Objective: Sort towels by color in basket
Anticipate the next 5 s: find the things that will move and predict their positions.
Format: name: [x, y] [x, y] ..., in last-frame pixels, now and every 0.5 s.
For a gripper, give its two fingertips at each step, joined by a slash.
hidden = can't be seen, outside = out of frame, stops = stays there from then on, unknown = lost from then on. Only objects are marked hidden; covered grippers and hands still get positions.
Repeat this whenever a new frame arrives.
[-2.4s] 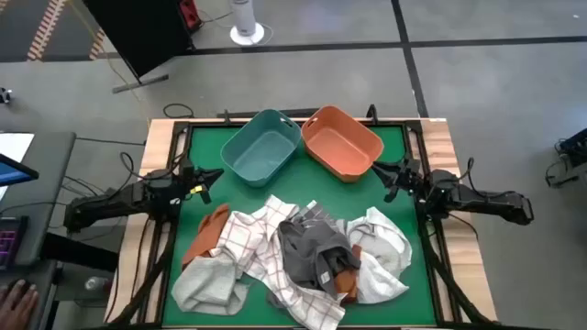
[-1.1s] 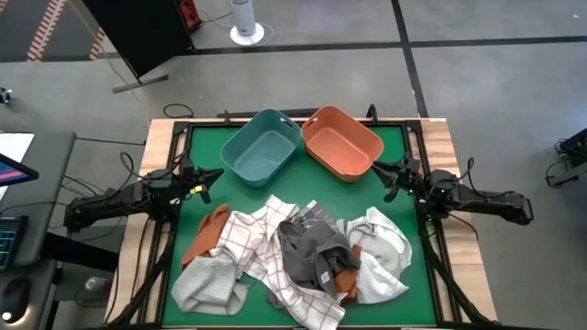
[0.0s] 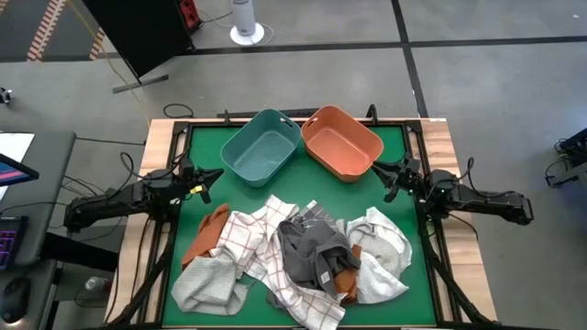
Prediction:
dark gray towel: [315, 254] [315, 254] [315, 254] [315, 254] [315, 254] [315, 253] [315, 253] [315, 252] [315, 231] [318, 186] [364, 107]
robot's left gripper: [224, 172]/[224, 172] [224, 172]/[224, 172] [216, 154]/[217, 154] [213, 150]/[213, 150] [213, 153]/[213, 153] [218, 157]/[218, 157] [231, 140]/[236, 148] [232, 145]/[238, 153] [211, 141]/[213, 148] [216, 136]/[220, 143] [222, 135]/[226, 143]
robot's right gripper: [371, 166]/[373, 162] [371, 166]/[373, 162] [388, 151]/[387, 148] [388, 153]/[386, 152] [375, 168]/[374, 166] [337, 200]/[338, 193] [338, 250]/[335, 232] [322, 244]/[318, 228] [318, 218]/[318, 217] [336, 99]/[336, 99] [420, 13]/[421, 13]

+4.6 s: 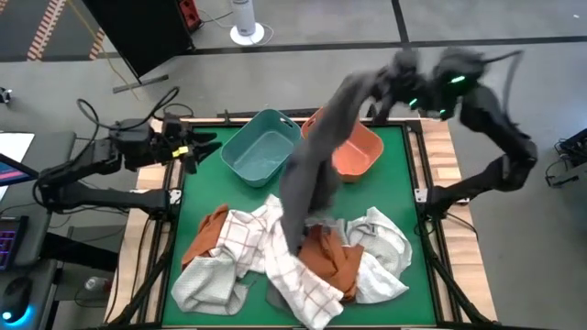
dark gray towel: [320, 158] [375, 102] [409, 85] [411, 77] [399, 73] [376, 71] [364, 75] [357, 81] [328, 91] [338, 108] [351, 134]
robot's left gripper: [219, 135]/[223, 143] [222, 135]/[226, 142] [222, 131]/[226, 138] [225, 132]/[229, 138] [229, 133]/[234, 140] stops
robot's right gripper: [353, 72]/[353, 72] [430, 5]/[431, 5] outside outside outside outside outside outside outside [351, 35]/[352, 35] [368, 97]/[369, 97]

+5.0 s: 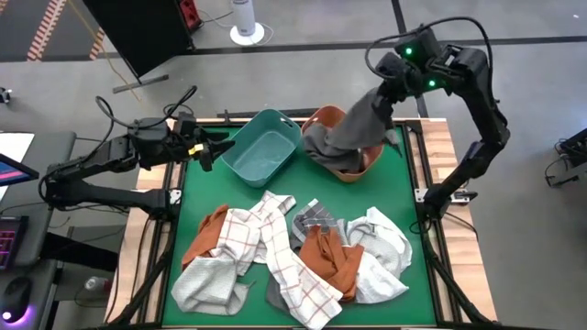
dark gray towel: [351, 134] [349, 143] [348, 151] [339, 150] stops
robot's right gripper: [368, 97]/[369, 97] [368, 102]/[369, 102] [363, 136]/[364, 136] [323, 125]/[323, 124] [330, 120]/[331, 120] [335, 128]/[335, 128] [331, 140]/[334, 136] [348, 126]/[353, 111] [334, 138]/[336, 122] [325, 154]/[326, 138] [343, 125]/[350, 111]

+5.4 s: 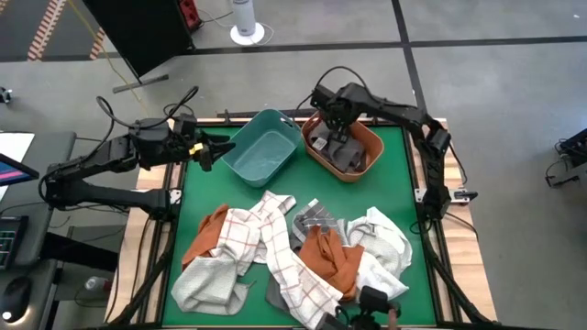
rust orange towel: [331, 260] [331, 260] [331, 260] [331, 260] [331, 260] [331, 260] [332, 260] [332, 260] [332, 202] [337, 173] [343, 152]
robot's left gripper: [231, 138]/[236, 144] [230, 136]/[235, 141] [230, 138]/[235, 142] [229, 140]/[235, 145] [234, 169]/[240, 177] [240, 169]/[247, 179] [230, 163]/[235, 173] [214, 157]/[217, 168] [215, 152]/[220, 163] [230, 148]/[235, 157] [240, 146]/[245, 154]
robot's right gripper: [347, 126]/[352, 111] [324, 135]/[330, 121] [321, 145]/[329, 134] [328, 128]/[337, 116] [315, 162]/[319, 147] [317, 235]/[314, 216] [312, 237]/[314, 220] [322, 230]/[322, 230] [320, 167]/[320, 167] [379, 56]/[379, 55] [376, 73]/[376, 73]

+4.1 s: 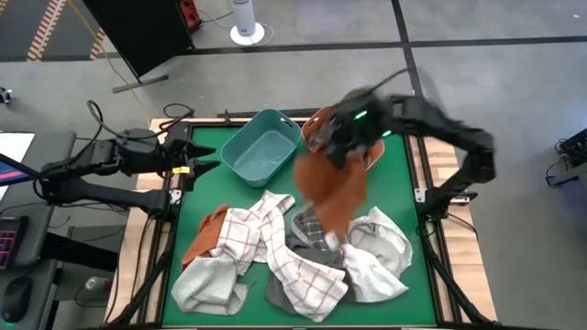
rust orange towel: [332, 190] [338, 169] [344, 148] [344, 134] [342, 137] [345, 146] stops
robot's left gripper: [218, 151]/[222, 161] [232, 147]/[237, 156] [240, 147]/[246, 154] stops
robot's right gripper: [319, 146]/[319, 146] [394, 46]/[394, 46] [368, 77]/[368, 76] [322, 86]/[322, 85] [345, 107]/[346, 107] [365, 139]/[365, 139] [343, 151]/[344, 150] [354, 161]/[361, 151] [338, 176]/[338, 161] [337, 183]/[338, 168] [339, 172]/[340, 162]

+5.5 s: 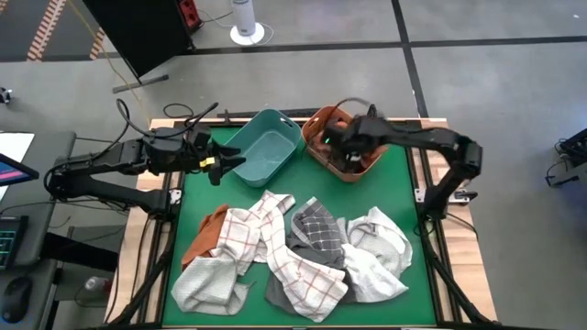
robot's left gripper: [241, 151]/[246, 158] [241, 151]/[246, 158] [241, 152]/[245, 159] [241, 152]/[245, 159] [241, 152]/[245, 159] [241, 152]/[246, 159] [241, 153]/[245, 160] [252, 185]/[253, 196] [288, 235]/[284, 248] [295, 253]/[293, 264] [295, 254]/[295, 254]
robot's right gripper: [352, 145]/[353, 144] [357, 148]/[357, 147] [355, 163]/[357, 157] [349, 144]/[356, 133] [365, 123]/[376, 115] [350, 128]/[359, 120] [331, 139]/[337, 132] [325, 171]/[328, 161] [356, 157]/[362, 147] [366, 152]/[372, 142] [369, 151]/[374, 141]

